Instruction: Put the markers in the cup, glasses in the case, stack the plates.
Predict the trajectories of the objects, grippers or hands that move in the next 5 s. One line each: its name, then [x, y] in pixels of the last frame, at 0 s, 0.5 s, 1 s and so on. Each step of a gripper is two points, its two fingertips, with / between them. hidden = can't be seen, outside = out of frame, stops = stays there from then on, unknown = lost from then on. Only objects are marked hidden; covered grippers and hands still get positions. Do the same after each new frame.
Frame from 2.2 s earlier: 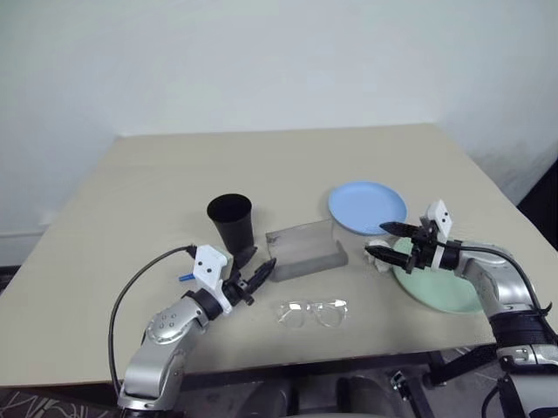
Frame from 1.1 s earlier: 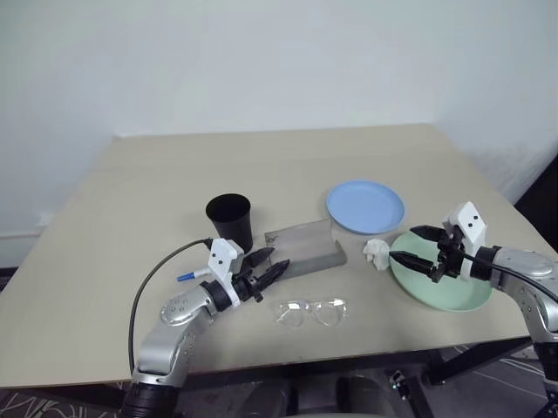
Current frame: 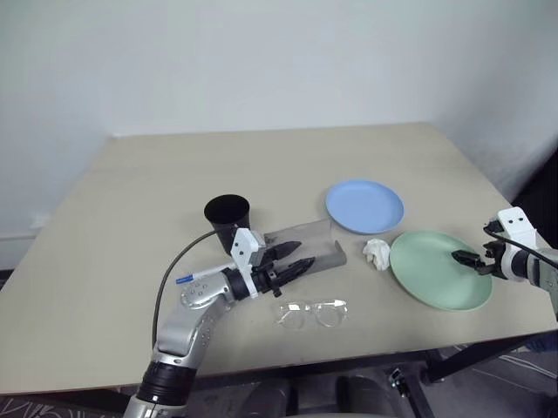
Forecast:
green plate: [441, 271] [439, 269] [435, 267] [422, 245] [399, 211] [369, 200] [358, 204] stops
crumpled white tissue: [378, 254] [376, 253] [375, 251] [373, 248] [375, 250] [373, 249] [371, 249] [371, 249] [370, 243] [369, 215] [377, 198]
right gripper: [452, 253]/[457, 260] [455, 254]/[460, 261] [462, 253]/[466, 259] [455, 233]/[459, 238] [434, 200]/[436, 206] [410, 185]/[412, 191] [395, 206]/[391, 218] [384, 235]/[368, 254] [378, 237]/[363, 254] [375, 214]/[370, 218] [379, 192]/[369, 200]

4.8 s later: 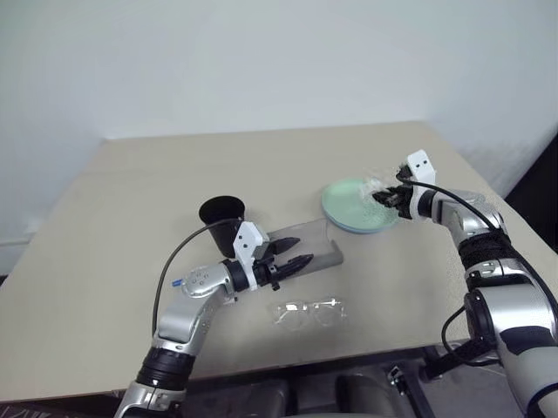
crumpled white tissue: [374, 192] [382, 206] stops
clear glasses: [311, 313] [311, 313] [311, 313] [312, 312] [312, 311] [312, 296] [312, 240] [303, 251] [303, 259] [309, 270] [309, 270]
gray glasses case: [303, 251] [303, 251] [303, 251] [303, 251] [303, 251] [303, 251] [303, 251] [304, 251] [305, 253] [310, 262] [310, 263]
left gripper: [300, 239]/[314, 255] [298, 242]/[310, 259] [304, 284]/[306, 308] [310, 292]/[311, 309] [316, 299]/[317, 310] [320, 290]/[320, 296] [317, 235]/[319, 241] [311, 245]/[312, 251] [311, 257]/[313, 262] [315, 270]/[316, 275] [316, 232]/[321, 249]
right gripper: [378, 192]/[372, 195] [379, 192]/[364, 208] [361, 233]/[357, 259] [359, 238]/[355, 263] [358, 242]/[353, 267] [357, 244]/[352, 269] [356, 242]/[352, 266] stops

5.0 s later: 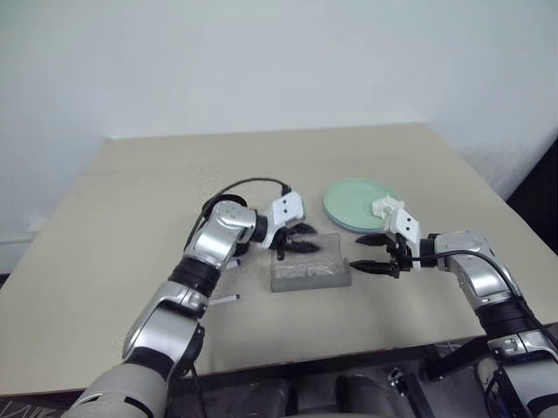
black-capped marker: [204, 307] [204, 307] [204, 307] [204, 307] [204, 307] [204, 307] [204, 307] [203, 307] [215, 265] [248, 160] [221, 158]
left gripper: [316, 232]/[321, 249] [315, 228]/[317, 240] [316, 226]/[317, 235] [300, 241]/[302, 249] [284, 255]/[286, 262] [254, 275]/[256, 280] [223, 292]/[222, 313] [206, 299]/[206, 315] [215, 262]/[218, 269] [246, 162]/[253, 168] [219, 159]/[227, 162]

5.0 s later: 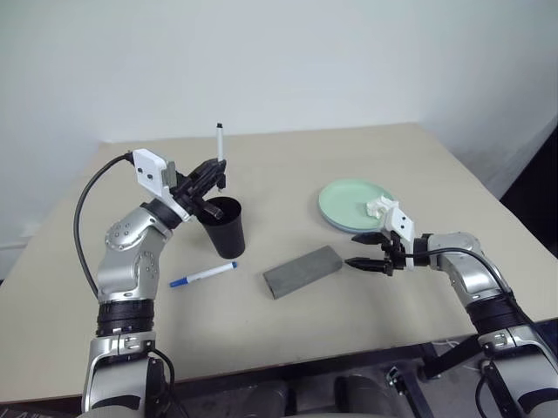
black-capped marker: [221, 158] [204, 205] [185, 261] [164, 273] [155, 272] stops
blue-capped marker: [204, 274] [204, 275] [204, 276] [202, 277] [201, 278] [201, 278] [201, 278] [203, 279] [205, 279] [236, 244] [206, 197]
black cup: [223, 226] [205, 242] [182, 262] [161, 262] [151, 259] stops
left gripper: [219, 159]/[227, 162] [205, 157]/[216, 163] [190, 152]/[205, 163] [184, 174]/[198, 189] [192, 214]/[199, 232] [206, 236]/[208, 255] [219, 259]/[215, 280] [218, 267]/[216, 282] [218, 274]/[217, 284] [245, 235]/[248, 245] [207, 185]/[215, 191]
right gripper: [350, 239]/[344, 261] [350, 238]/[344, 261] [350, 238]/[344, 260] [350, 239]/[343, 261] [349, 240]/[342, 262] [347, 241]/[339, 262] [345, 241]/[337, 263] [345, 242]/[337, 263] [345, 242]/[337, 264] [344, 241]/[337, 263] [347, 230]/[338, 251]

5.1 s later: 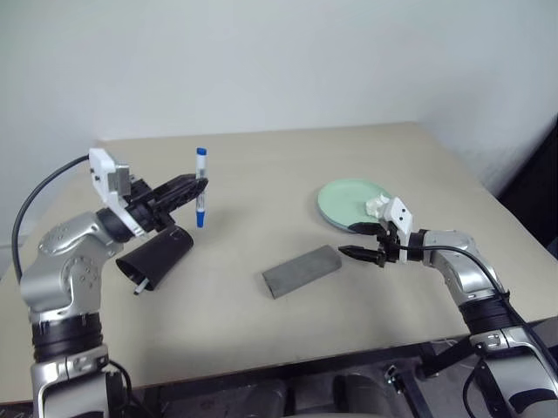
blue-capped marker: [201, 187] [173, 209] [158, 219] [161, 219] [164, 219] [167, 220] [172, 233] [176, 246] [191, 257] [201, 268] [211, 279]
left gripper: [200, 175]/[208, 180] [168, 196]/[179, 199] [153, 206]/[164, 208] [156, 206]/[167, 208] [160, 206]/[170, 209] [164, 207]/[174, 210] [171, 220]/[181, 224] [178, 232]/[187, 237] [182, 239]/[192, 243] [166, 238]/[181, 240] [150, 237]/[170, 238]

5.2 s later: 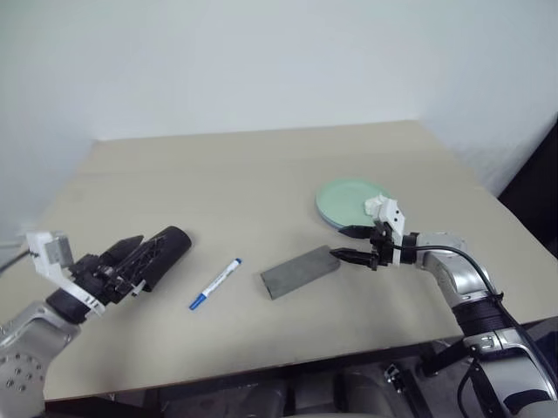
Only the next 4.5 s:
black cup: [154, 259] [154, 259] [154, 259] [152, 259] [151, 258] [152, 247] [170, 205] [185, 196] [191, 206] [192, 212]
left gripper: [144, 236]/[166, 237] [123, 265]/[136, 260] [123, 257]/[135, 260] [135, 258]/[147, 254] [142, 255]/[152, 248] [149, 242]/[157, 238] [172, 208]/[178, 210] [185, 201]/[188, 207] [190, 210]/[191, 217] [193, 216]/[193, 224]

